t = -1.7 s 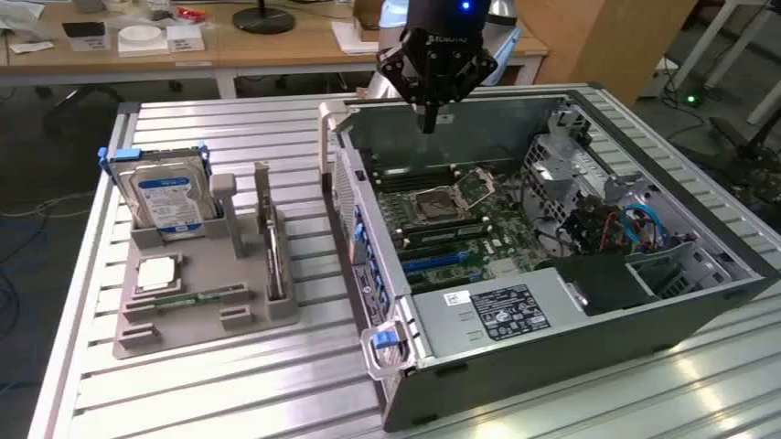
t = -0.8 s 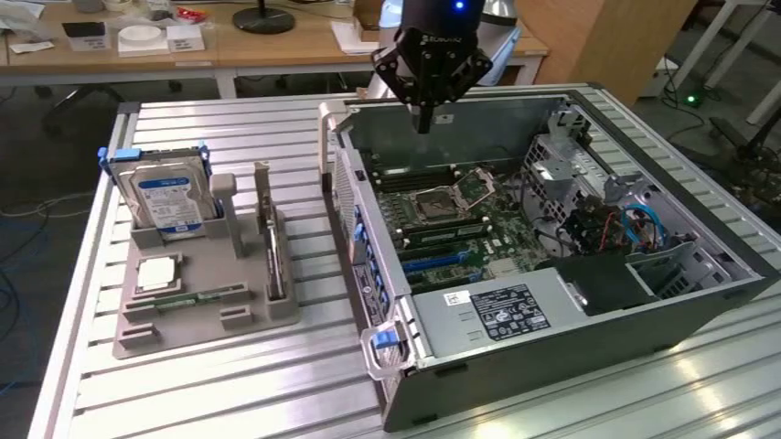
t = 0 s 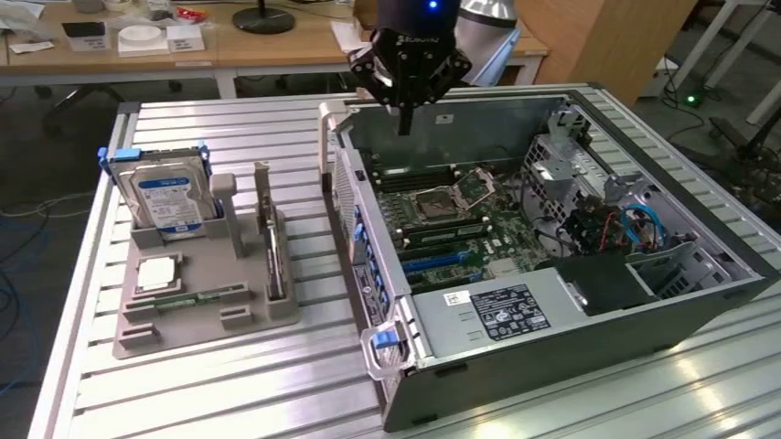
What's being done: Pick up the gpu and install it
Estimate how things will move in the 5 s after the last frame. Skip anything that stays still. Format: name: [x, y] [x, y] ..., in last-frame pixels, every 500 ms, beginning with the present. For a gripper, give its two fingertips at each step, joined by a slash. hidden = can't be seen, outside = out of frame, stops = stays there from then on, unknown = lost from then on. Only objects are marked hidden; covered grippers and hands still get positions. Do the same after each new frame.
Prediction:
gripper: [401, 130]/[400, 130] [390, 131]/[389, 131] [380, 132]/[379, 132] [370, 133]/[370, 133] [363, 133]/[363, 133] [355, 134]/[355, 134] [346, 135]/[346, 135] [338, 135]/[337, 136] [328, 136]/[328, 136] [319, 137]/[318, 137] [309, 138]/[309, 138]

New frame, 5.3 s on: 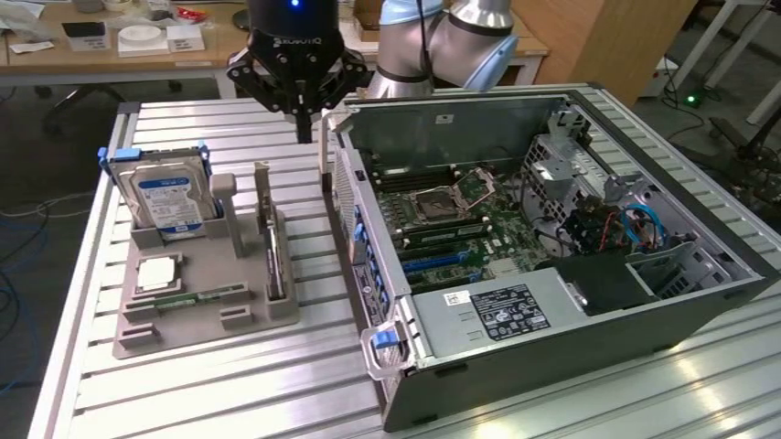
gripper: [304, 138]/[303, 138] [293, 139]/[293, 139] [282, 140]/[282, 140] [271, 141]/[271, 141] [259, 142]/[259, 142] [249, 143]/[248, 143] [248, 143]/[247, 143] [248, 143]/[247, 143] [248, 143]/[247, 143] [257, 143]/[237, 144] [265, 141]/[228, 144]

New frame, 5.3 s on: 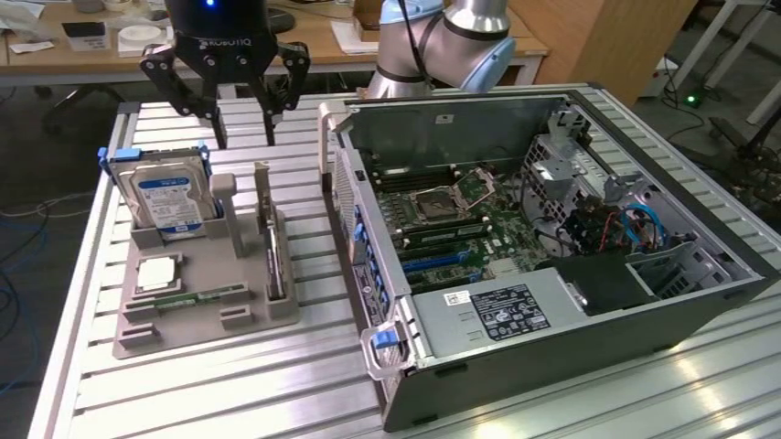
gripper: [268, 141]/[225, 143] [268, 141]/[225, 144] [268, 143]/[225, 148] [268, 146]/[225, 151] [269, 152]/[227, 157] [270, 156]/[227, 161] [276, 160]/[221, 167] [280, 167]/[220, 175] [281, 175]/[221, 183] [282, 182]/[223, 189] [283, 188]/[225, 194]

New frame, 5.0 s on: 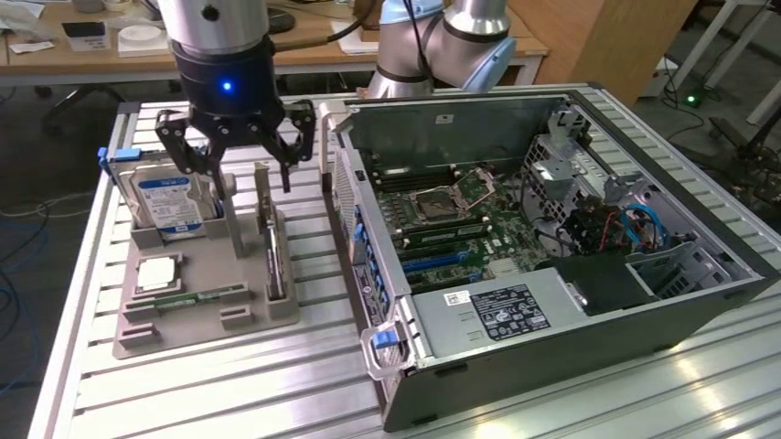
gripper: [283, 188]/[225, 194] [284, 194]/[227, 200] [285, 199]/[229, 206] [286, 202]/[230, 209] [286, 205]/[231, 211] [286, 205]/[231, 212] [287, 208]/[233, 215] [290, 213]/[236, 219] [294, 215]/[240, 221] [295, 218]/[243, 225] [297, 223]/[245, 229]

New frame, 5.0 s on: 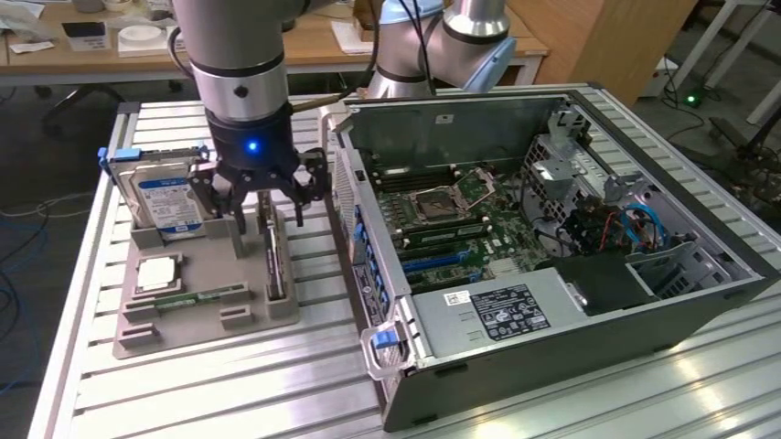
gripper: [297, 223]/[245, 229] [297, 224]/[245, 231] [297, 225]/[245, 231] [297, 225]/[246, 232] [297, 226]/[246, 232] [297, 227]/[246, 233] [298, 230]/[247, 237] [298, 234]/[248, 241] [298, 239]/[249, 246] [299, 243]/[250, 250] [299, 248]/[251, 255]

